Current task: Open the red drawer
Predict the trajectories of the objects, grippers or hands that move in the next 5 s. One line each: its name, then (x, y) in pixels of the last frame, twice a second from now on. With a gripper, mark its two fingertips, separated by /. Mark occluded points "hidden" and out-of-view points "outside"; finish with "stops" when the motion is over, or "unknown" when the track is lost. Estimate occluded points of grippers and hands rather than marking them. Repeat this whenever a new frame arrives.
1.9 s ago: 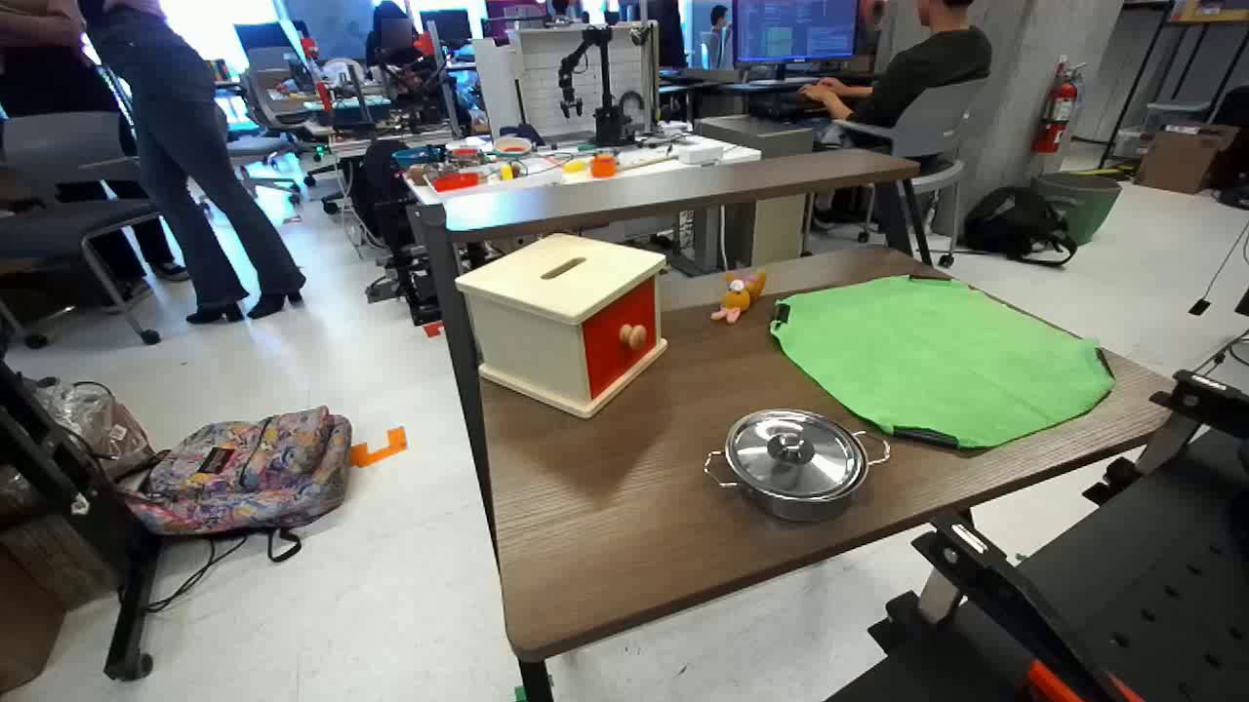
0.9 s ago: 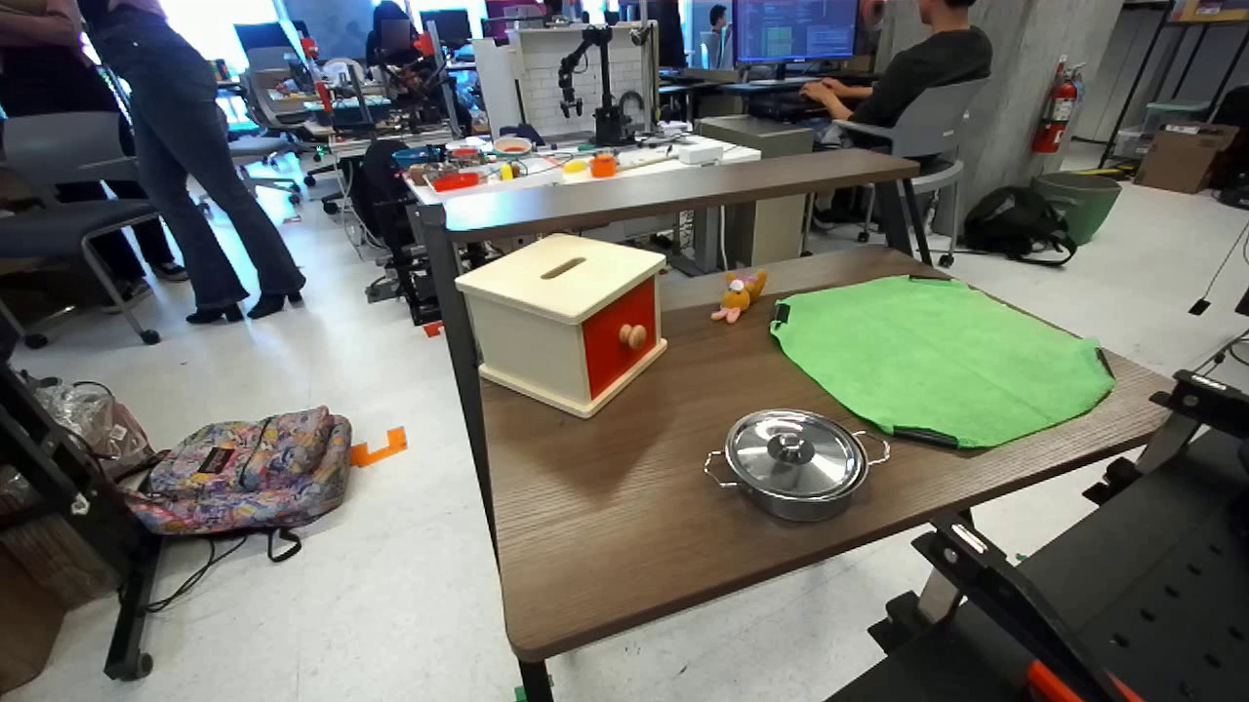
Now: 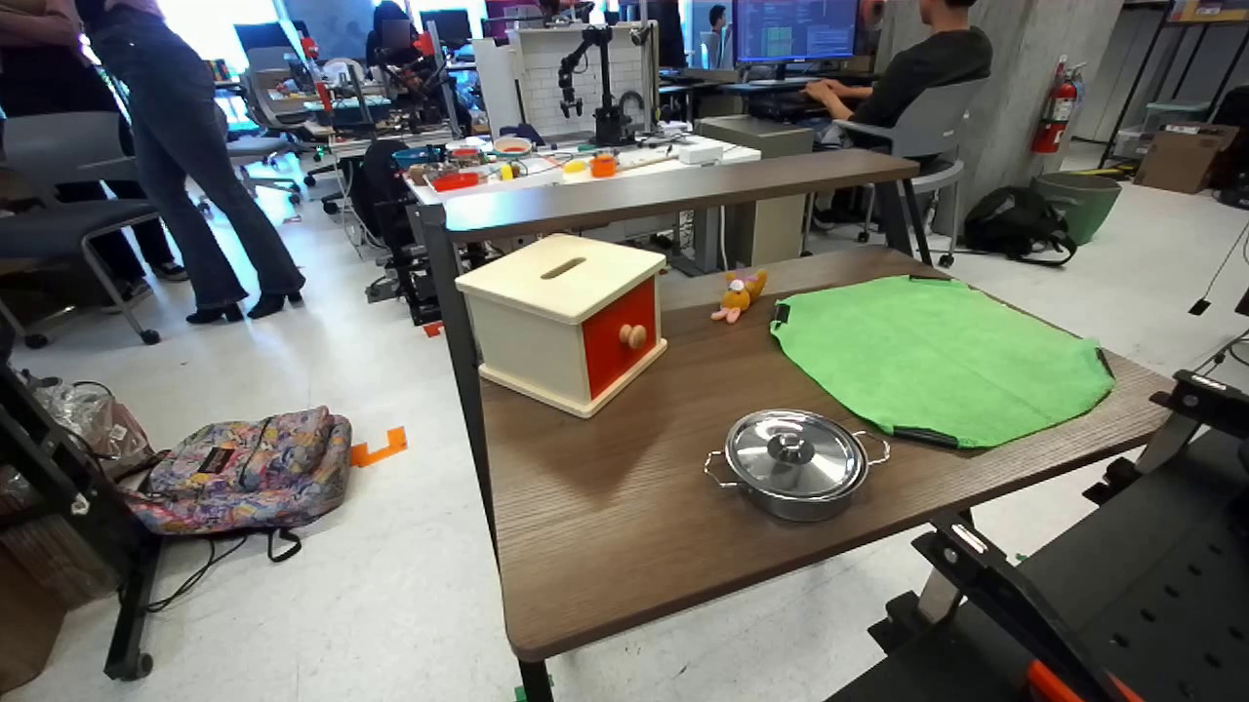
gripper: outside outside outside (922, 126)/(816, 138) (792, 235)/(707, 255) (762, 258)/(680, 283) (763, 258)/(681, 282) (763, 258)/(681, 282) (763, 258)/(681, 282) (763, 258)/(681, 282) (753, 245)/(681, 273)

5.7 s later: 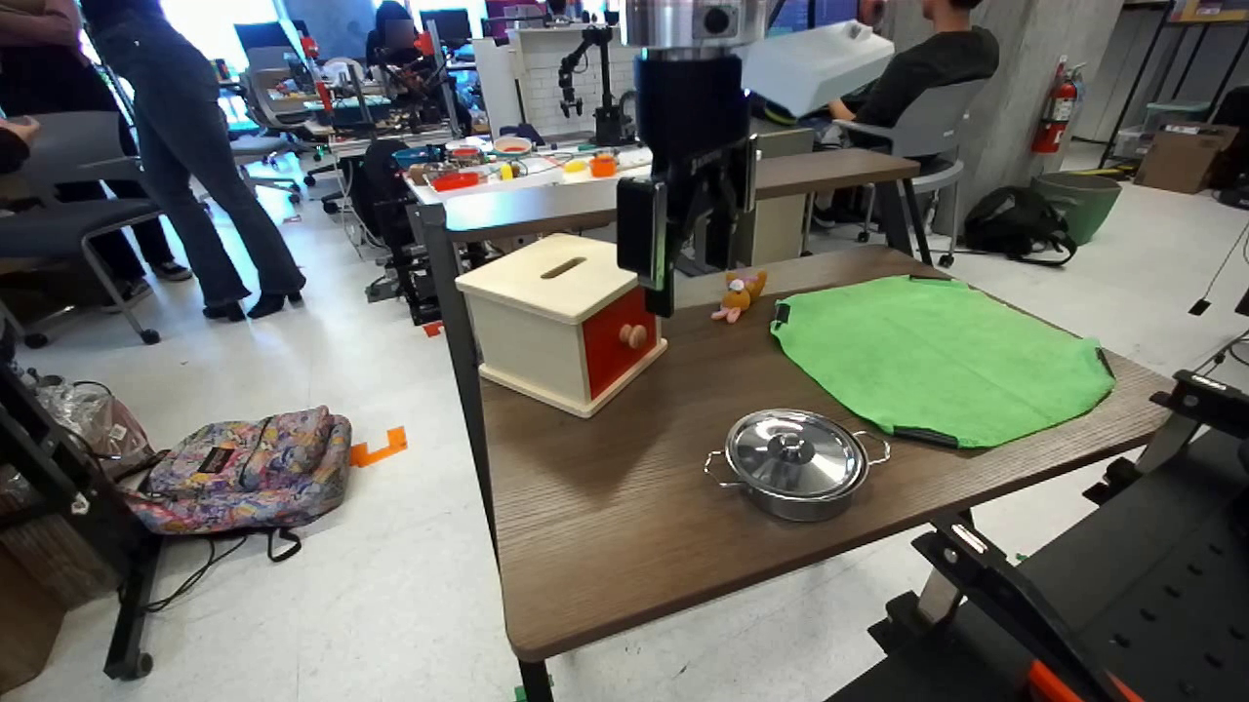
gripper: (715, 265)/(663, 310) (697, 285)/(651, 332) (683, 293)/(638, 339) (668, 306)/(624, 352) (658, 322)/(625, 358) (645, 338)/(633, 352) stops

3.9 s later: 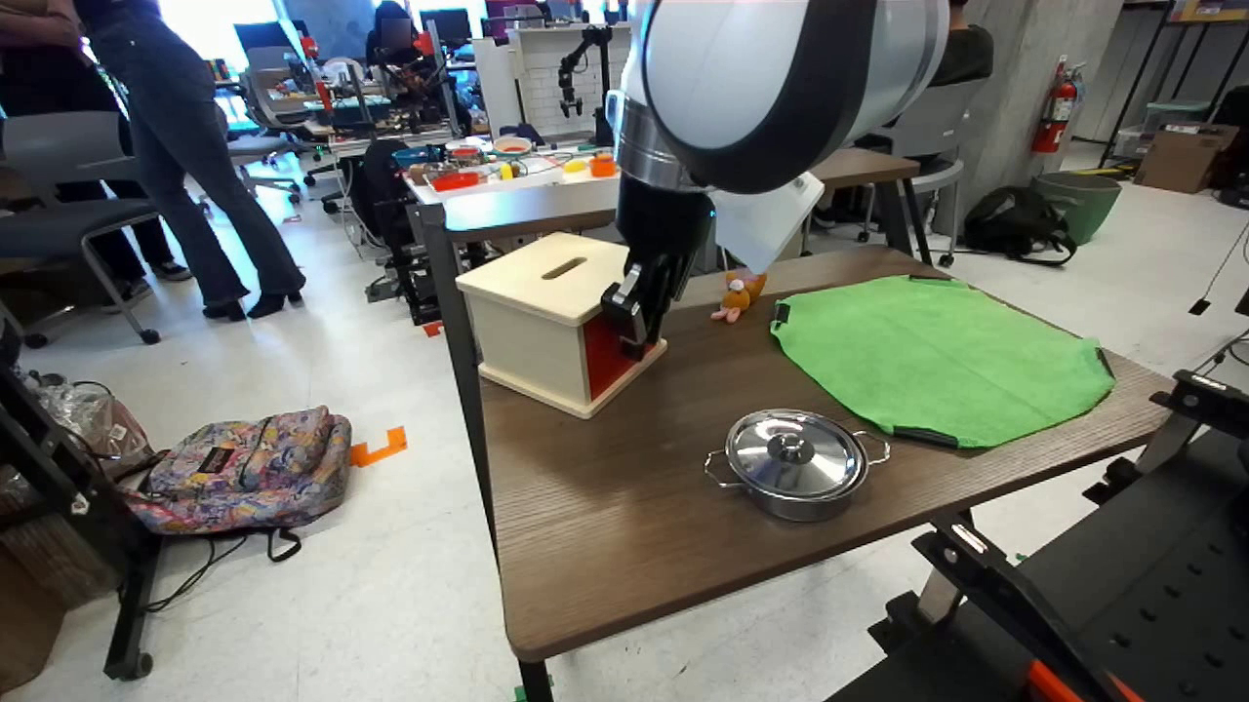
red drawer with wooden knob: (609, 337) (612, 339) (616, 341) (619, 343) (626, 345) (632, 347) (634, 347) (636, 348) stops
gripper: (644, 340)/(632, 354) (645, 339)/(633, 353) (650, 339)/(638, 354) (668, 346)/(656, 360) (676, 349)/(665, 364) (689, 358)/(677, 374) (692, 354)/(681, 369) (695, 356)/(683, 371) (698, 359)/(687, 374) (705, 366)/(694, 381) (708, 368)/(697, 383)

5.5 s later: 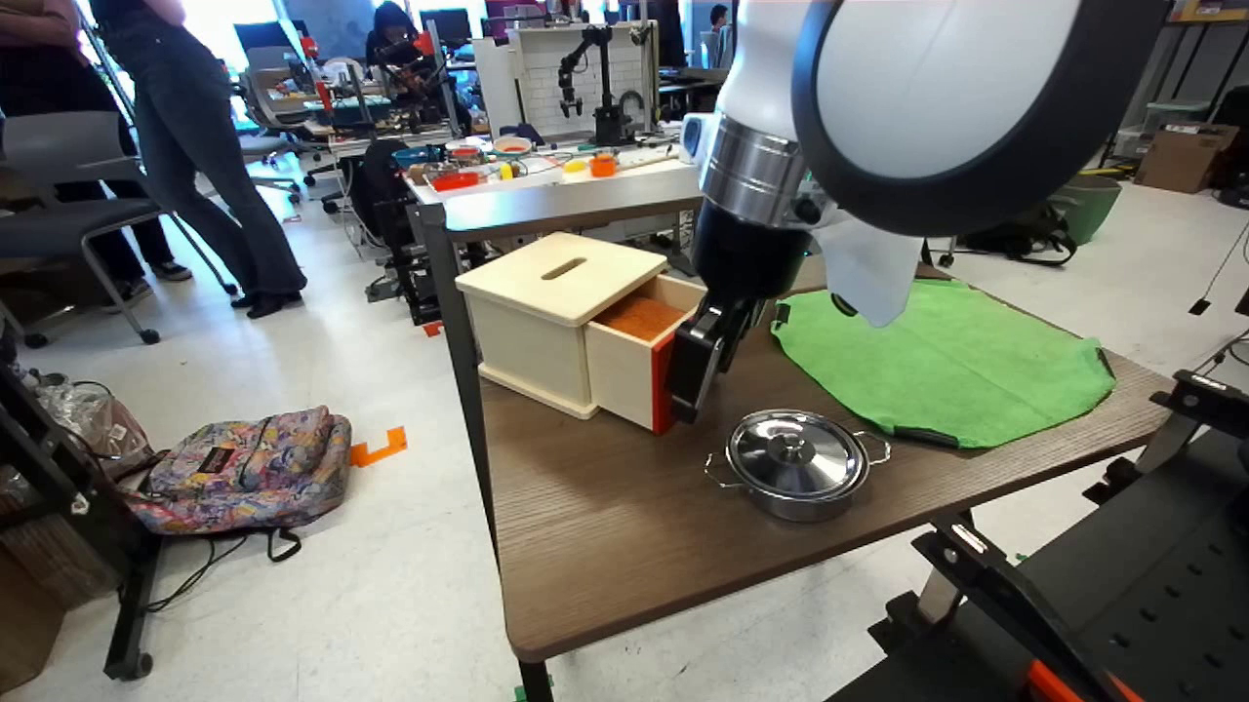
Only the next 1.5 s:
gripper: (714, 371)/(683, 416) (719, 371)/(680, 429) (722, 368)/(682, 424) (760, 325)/(712, 373)

